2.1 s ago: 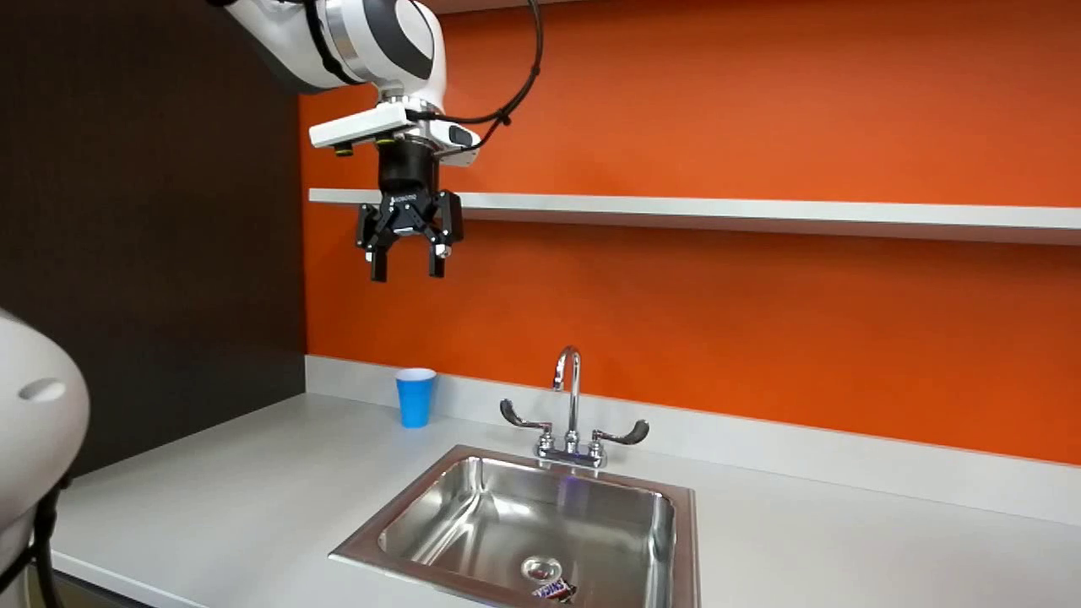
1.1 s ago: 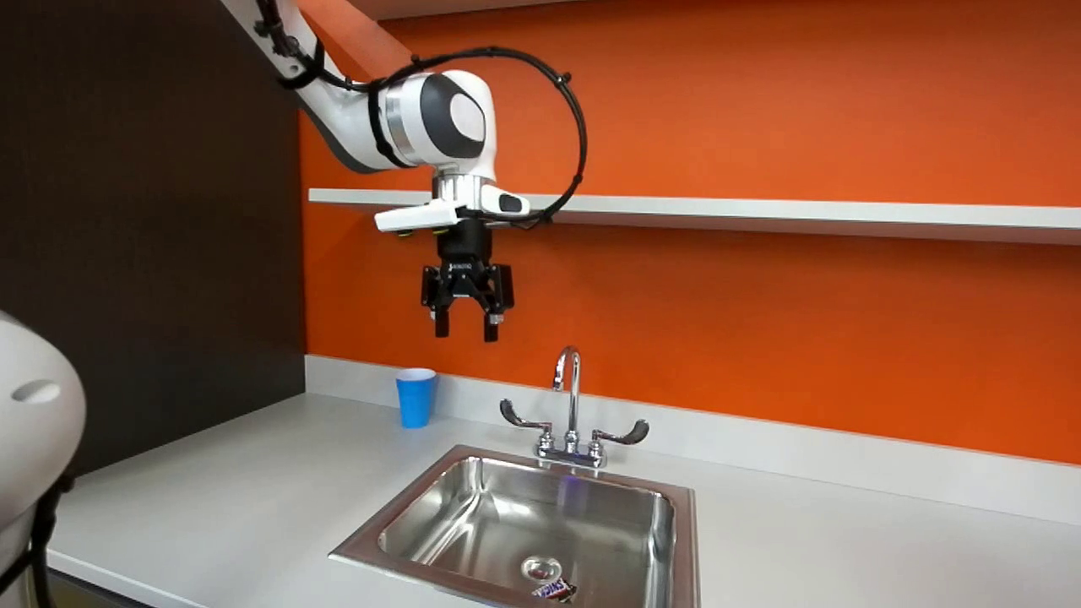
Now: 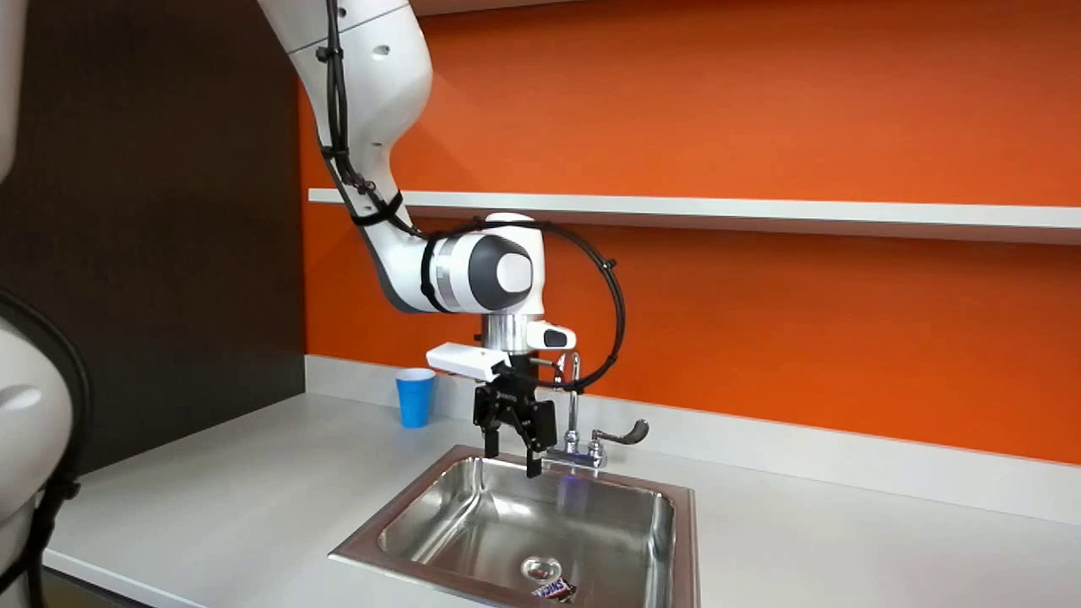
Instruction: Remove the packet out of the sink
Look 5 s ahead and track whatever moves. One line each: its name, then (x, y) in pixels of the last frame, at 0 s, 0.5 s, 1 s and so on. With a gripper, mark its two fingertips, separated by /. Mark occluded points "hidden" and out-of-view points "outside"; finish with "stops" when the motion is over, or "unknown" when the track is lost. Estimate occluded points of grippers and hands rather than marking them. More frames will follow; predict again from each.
gripper: (535, 474)/(493, 457) (546, 530)/(506, 509) (558, 567)/(519, 544) (562, 592)/(524, 567) (562, 592)/(524, 567) (564, 593)/(526, 567) (566, 593)/(529, 568) (554, 602)/(519, 576) (552, 606)/(517, 581) stops

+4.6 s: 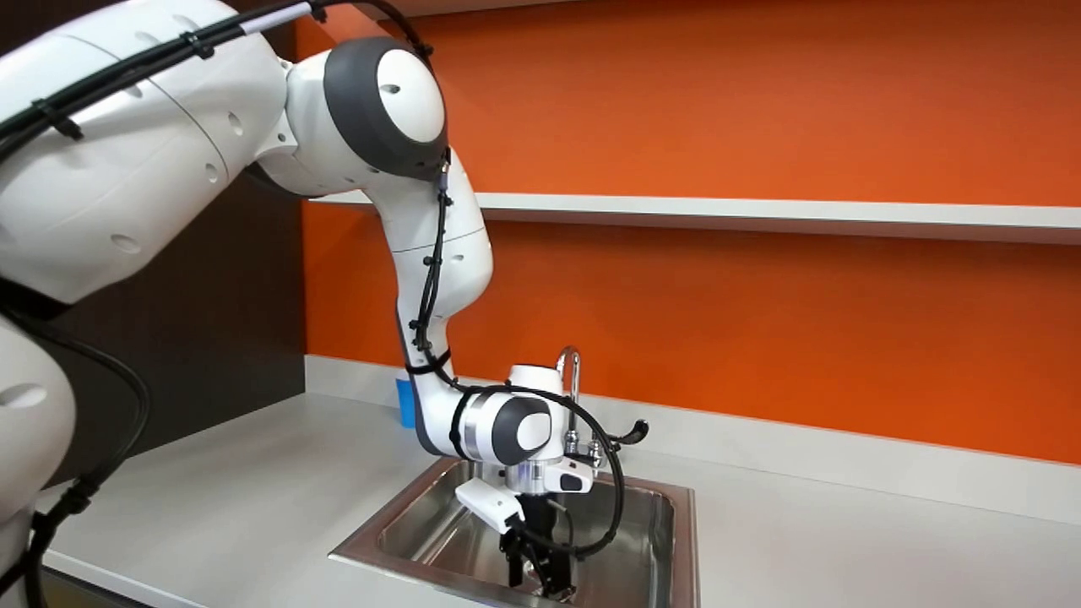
brown candy bar packet: (544, 598) (544, 598) (544, 598) (542, 596) (532, 577) (516, 545) (500, 511) (474, 483) (424, 473) (378, 478) (357, 487)
gripper: outside/(516, 587) outside/(517, 589) outside/(526, 604) outside/(530, 606) (531, 596)/(524, 592) (524, 546)/(517, 543) (510, 515)/(502, 513) (484, 487)/(475, 487) (429, 474)/(419, 475) (382, 479)/(372, 481) (364, 487)/(353, 490)

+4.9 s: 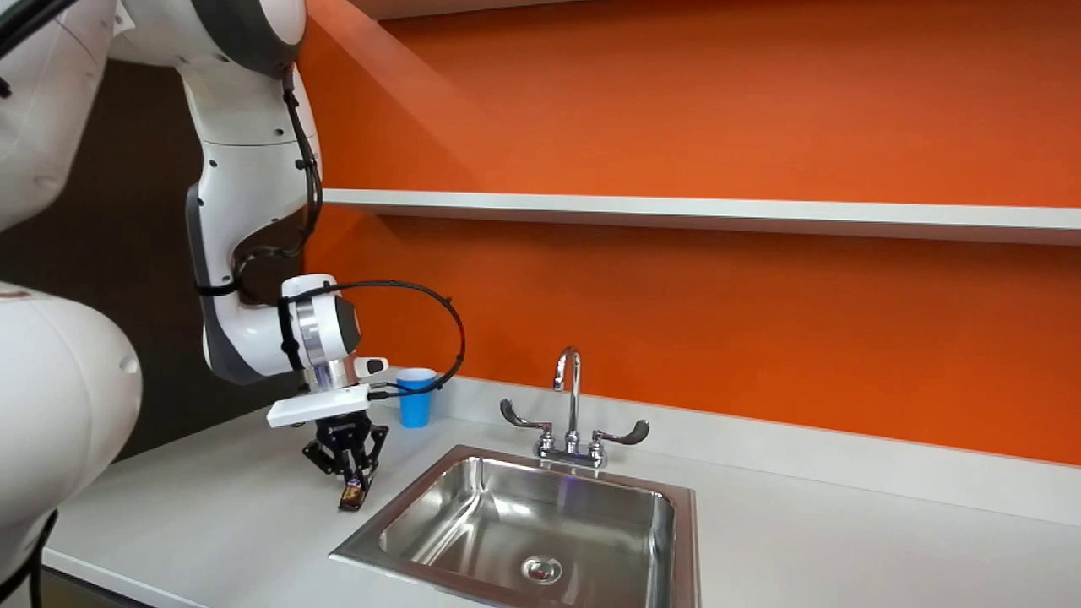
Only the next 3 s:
gripper: (365, 487)/(355, 490) (376, 479)/(344, 488) (404, 468)/(353, 476) (414, 473)/(365, 470) (397, 496)/(346, 491) (383, 508)/(329, 503) (371, 517)/(316, 511)

